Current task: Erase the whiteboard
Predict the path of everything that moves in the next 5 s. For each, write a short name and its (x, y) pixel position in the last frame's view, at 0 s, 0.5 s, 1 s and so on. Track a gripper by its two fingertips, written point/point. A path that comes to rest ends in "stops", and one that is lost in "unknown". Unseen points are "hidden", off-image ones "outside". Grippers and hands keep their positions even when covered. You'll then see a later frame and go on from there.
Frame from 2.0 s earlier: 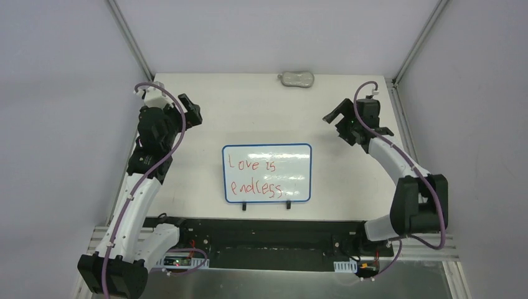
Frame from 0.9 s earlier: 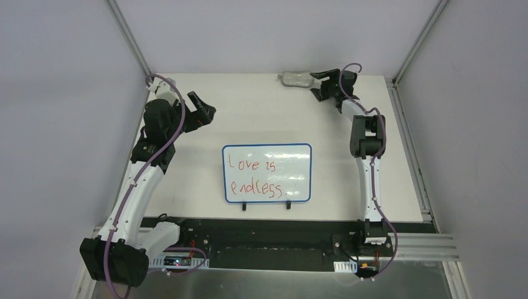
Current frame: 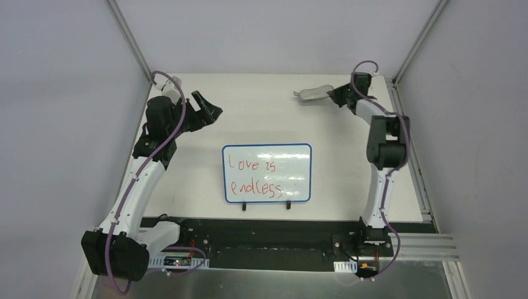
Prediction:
grey sponge pad: (315, 93) (351, 133) (323, 167) (309, 160) (274, 163) (271, 162) (270, 162) (269, 161) hidden hidden hidden
robot's left gripper: (207, 115)/(222, 109) (226, 114)/(239, 111) (262, 133)/(272, 141) (268, 149)/(281, 163) (265, 154)/(276, 177) (264, 159)/(273, 177) (262, 156)/(270, 168) (266, 162)/(266, 162) (261, 155)/(261, 155) (240, 139)/(240, 139) (231, 135)/(231, 135)
robot's right gripper: (331, 93)/(331, 93) (369, 131)/(369, 131) (340, 159)/(340, 159) (326, 153)/(326, 153) (284, 159)/(284, 159) (285, 150)/(285, 150) (280, 150)/(280, 150) (278, 150)/(278, 150) (290, 147)/(303, 156) (313, 157)/(334, 165) (309, 157)/(317, 163)

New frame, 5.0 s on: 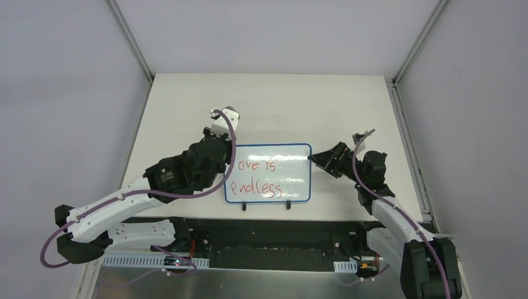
robot's left gripper: (231, 135)/(231, 135) (226, 138)/(226, 138) (210, 156)/(210, 156) (225, 159)/(225, 159) (228, 162)/(228, 162) (227, 162)/(227, 162) (227, 165)/(227, 165) (227, 165)/(227, 165) (227, 165)/(227, 165) (224, 163)/(224, 163) (230, 159)/(230, 159)
robot's right gripper: (309, 156)/(317, 162) (310, 161)/(312, 165) (308, 161)/(308, 164) (304, 165)/(304, 167) (303, 166)/(303, 166) (298, 172)/(299, 171) (301, 163)/(306, 160) (299, 160)/(302, 157) (295, 165)/(296, 164) stops

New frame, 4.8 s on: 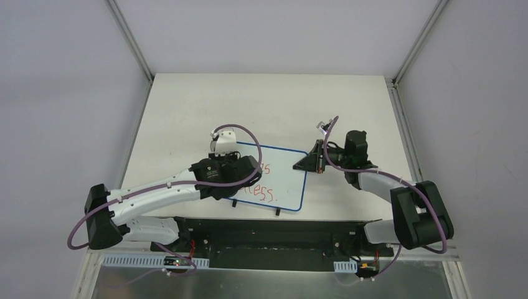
grey sponge pad: hidden (263, 162) (265, 165) (268, 171) (271, 177) (240, 166) (228, 159) (229, 153) (231, 148) (234, 153) (221, 152)
robot's left gripper: (225, 161)/(225, 161) (255, 160)/(255, 160) (268, 165)/(268, 165) (243, 160)/(243, 160) (281, 177)/(281, 177) (234, 159)/(234, 159) (240, 157)/(240, 157) (249, 152)/(249, 152) (230, 144)/(230, 144) (247, 153)/(247, 153) (218, 149)/(218, 149)

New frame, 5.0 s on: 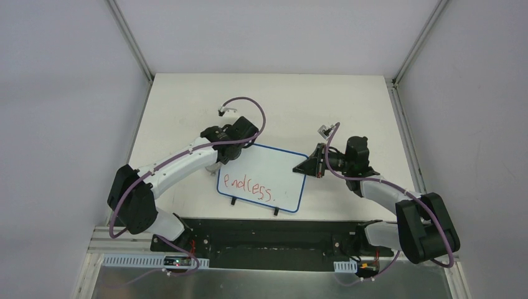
grey sponge pad: (219, 152) (216, 150) (223, 150) (228, 150) (233, 149) (223, 169) (233, 184) (250, 190) (233, 187) (225, 183) (230, 185)
robot's left gripper: (218, 150)/(218, 150) (223, 150)/(223, 150) (233, 148)/(233, 148) (222, 167)/(222, 167) (239, 142)/(239, 142) (224, 169)/(224, 169) (235, 180)/(235, 180) (257, 185)/(257, 185) (234, 179)/(234, 179) (228, 175)/(228, 175) (239, 177)/(239, 177)

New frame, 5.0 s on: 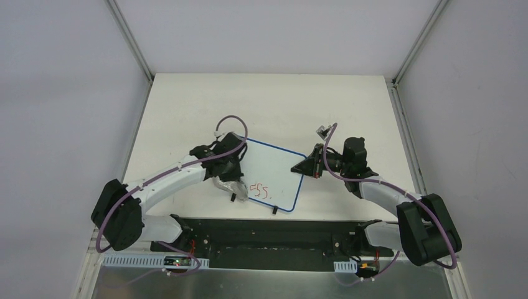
grey sponge pad: (231, 185) (245, 192) (221, 172) (229, 172) (232, 171) (228, 173) (238, 181) (220, 187) (229, 179) (231, 173) (219, 182)
robot's left gripper: (241, 178)/(241, 178) (256, 184)/(256, 184) (228, 164)/(228, 164) (264, 170)/(264, 170) (239, 162)/(239, 162) (236, 165)/(236, 165) (247, 173)/(247, 173) (219, 178)/(219, 178) (237, 168)/(237, 168) (236, 164)/(236, 164) (223, 174)/(223, 174)

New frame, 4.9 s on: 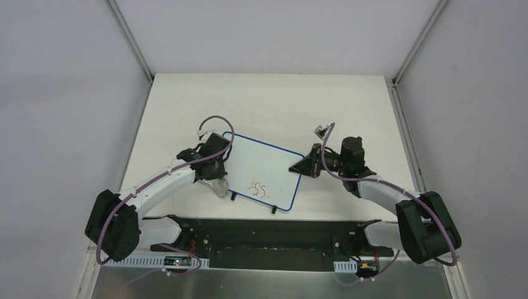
grey sponge pad: (214, 182) (241, 183) (251, 191) (234, 178) (259, 190) (252, 186) (250, 188) (255, 196) (247, 192) (249, 196) (243, 193)
robot's left gripper: (221, 174)/(221, 174) (252, 176)/(252, 176) (258, 182)/(258, 182) (241, 169)/(241, 169) (290, 193)/(290, 193) (259, 177)/(259, 177) (261, 180)/(261, 180) (270, 191)/(270, 191) (246, 176)/(246, 176) (268, 195)/(268, 195) (241, 177)/(241, 177)

